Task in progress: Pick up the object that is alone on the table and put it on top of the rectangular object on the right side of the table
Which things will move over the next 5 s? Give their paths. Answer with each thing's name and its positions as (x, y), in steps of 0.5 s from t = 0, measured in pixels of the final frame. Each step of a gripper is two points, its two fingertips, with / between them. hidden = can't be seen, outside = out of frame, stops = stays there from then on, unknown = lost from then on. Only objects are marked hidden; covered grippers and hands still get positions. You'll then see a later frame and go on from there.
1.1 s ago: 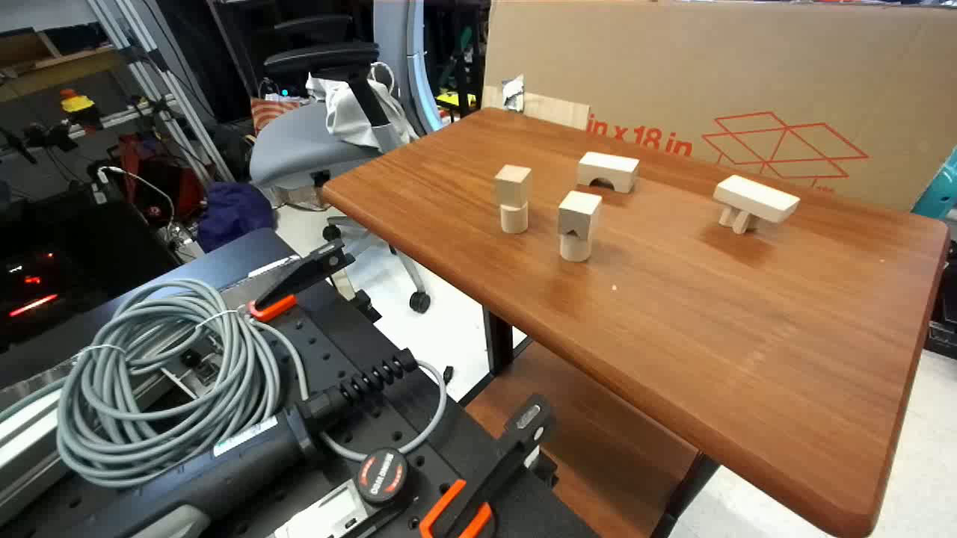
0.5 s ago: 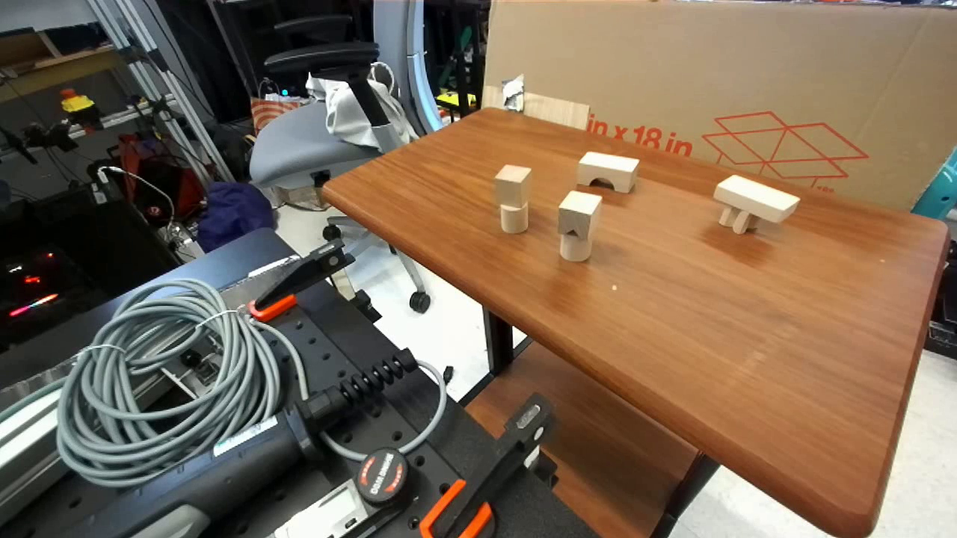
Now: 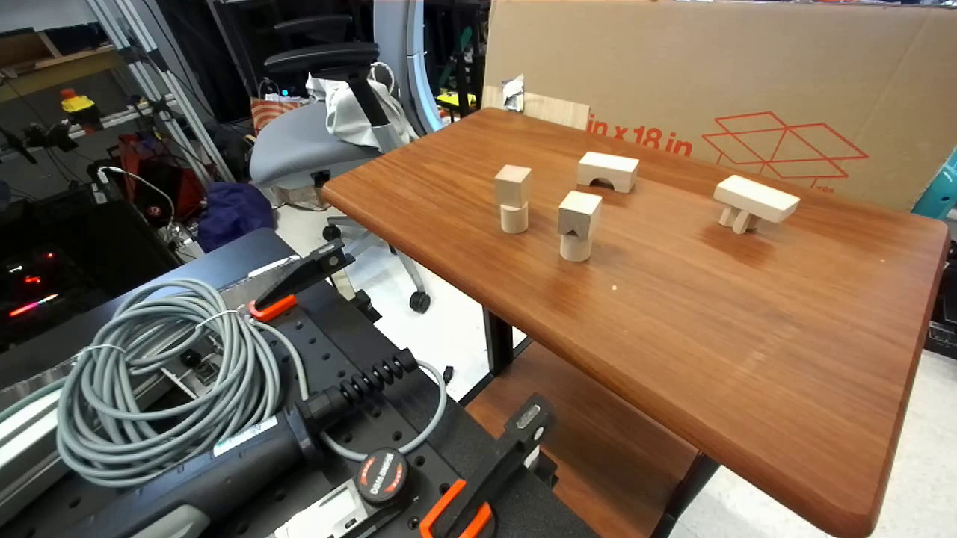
wooden arch block: (607, 172) (607, 172) (607, 172) (607, 172) (607, 172) (607, 172) (607, 172) (607, 170) (607, 169) (638, 135) (689, 94)
gripper: outside outside outside (720, 16)/(592, 21) (705, 95)/(600, 86) (671, 150)/(580, 134) (656, 181)/(576, 162) (638, 187)/(566, 171) (629, 185)/(579, 175) (654, 155)/(598, 149) (740, 106)/(664, 100)

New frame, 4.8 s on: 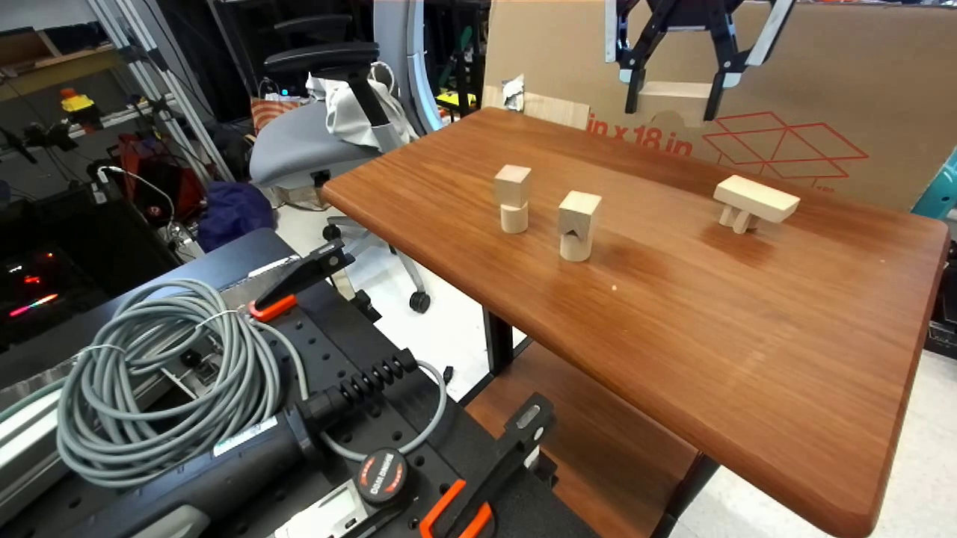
wooden arch block: (671, 103) (716, 81) (736, 101) (755, 125) (773, 148) (768, 166) stops
gripper: (703, 122)/(635, 117) (756, 102)/(678, 91) (778, 134)/(703, 115) (787, 168)/(715, 146) (802, 176)/(729, 154) (794, 194)/(726, 171) (792, 197)/(725, 174) (792, 197)/(725, 174) (788, 199)/(722, 176) (806, 197)/(710, 165) (818, 159)/(710, 133)

